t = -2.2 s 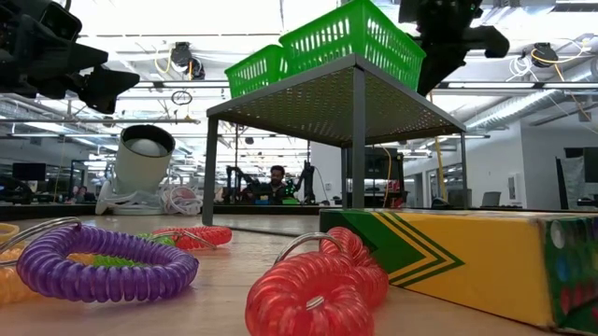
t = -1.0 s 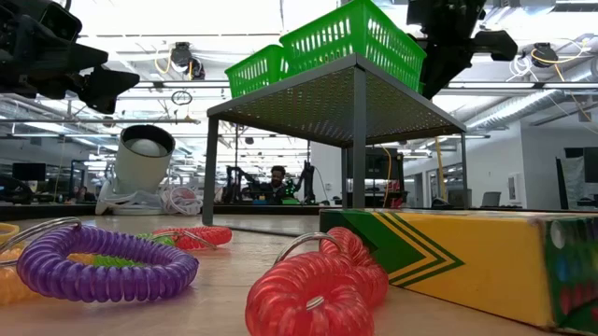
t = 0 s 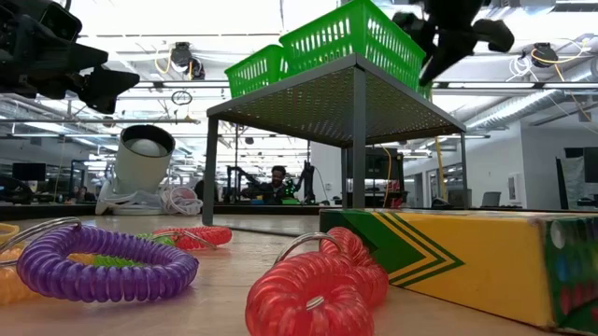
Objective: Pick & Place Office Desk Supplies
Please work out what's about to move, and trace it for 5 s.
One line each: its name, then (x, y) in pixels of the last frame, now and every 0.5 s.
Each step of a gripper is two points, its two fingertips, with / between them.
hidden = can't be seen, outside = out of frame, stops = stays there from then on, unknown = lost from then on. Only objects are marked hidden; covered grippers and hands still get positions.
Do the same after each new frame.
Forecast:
small tan item: (421, 90) hidden (422, 73) (422, 73) (423, 74) (423, 74) (421, 72) (418, 71) hidden hidden hidden
robot's right gripper: (421, 75)/(412, 72) (422, 28)/(414, 26) (414, 37)/(407, 34) (408, 38)/(403, 35) (409, 39)/(404, 37) (410, 44)/(405, 42) (410, 48)/(407, 47) (404, 44)/(404, 44) (392, 42)/(392, 42) (380, 53)/(380, 53) (371, 50)/(371, 50)

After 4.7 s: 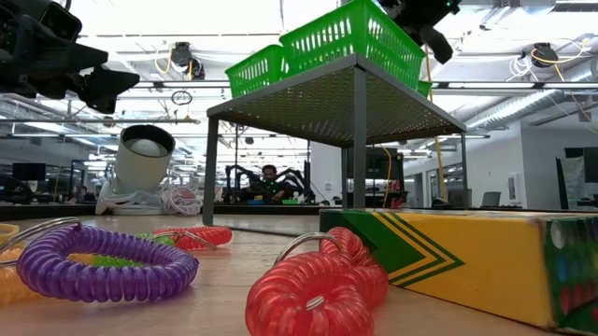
robot's right gripper: (375, 55)/(375, 55) (371, 55)/(371, 55) (364, 63)/(364, 63) (363, 61)/(362, 60) (360, 58)/(357, 51) (361, 59)/(358, 53) (361, 61)/(360, 56) (361, 59)/(361, 56) (361, 57)/(363, 57) (360, 55)/(362, 55) (363, 37)/(364, 38)

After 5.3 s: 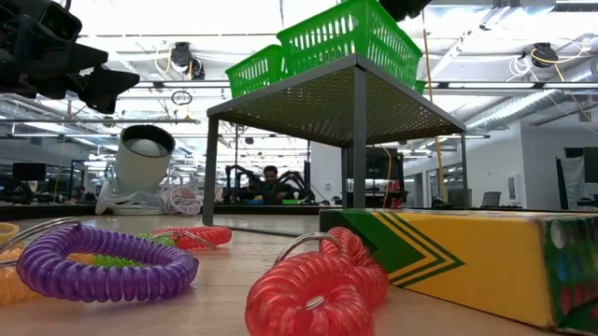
yellow and green crayon box: (472, 259) (472, 259) (472, 259) (472, 259) (472, 259) (472, 259) (485, 254) (502, 247) (509, 245) (500, 245) (500, 236)
robot's right gripper: (363, 23)/(364, 24) outside outside outside outside outside/(410, 14) outside/(521, 88) outside outside/(571, 109) outside/(552, 152) outside

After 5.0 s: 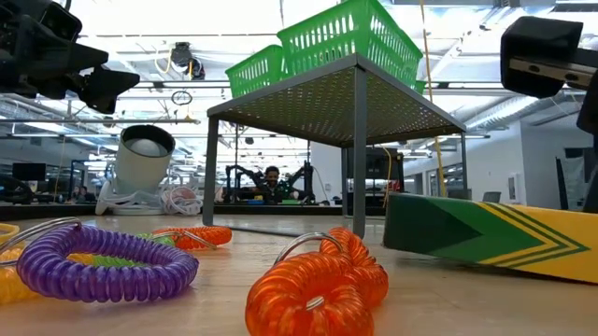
yellow and green crayon box: (500, 236) (521, 248) (519, 170) hidden hidden hidden hidden hidden hidden hidden hidden

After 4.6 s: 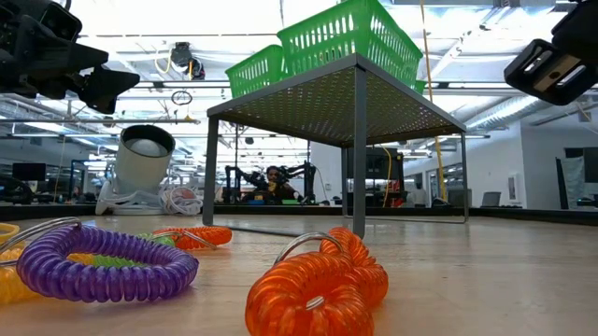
yellow and green crayon box: hidden hidden hidden hidden hidden hidden hidden hidden hidden (381, 22) (369, 38)
robot's right gripper: outside outside outside outside outside outside outside outside outside outside (398, 4)/(398, 4)

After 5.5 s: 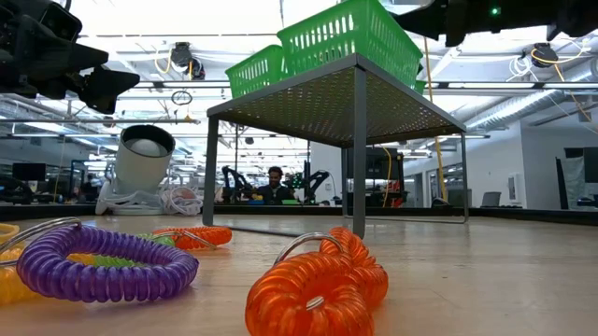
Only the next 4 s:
yellow and green crayon box: (364, 49) (364, 53) (364, 57) (363, 61) stops
robot's right gripper: (399, 14)/(399, 14) (401, 19)/(401, 19) (399, 25)/(399, 25) (395, 32)/(395, 32) (394, 40)/(394, 40) (394, 45)/(394, 45) (394, 44)/(395, 44) (406, 18)/(408, 19) outside

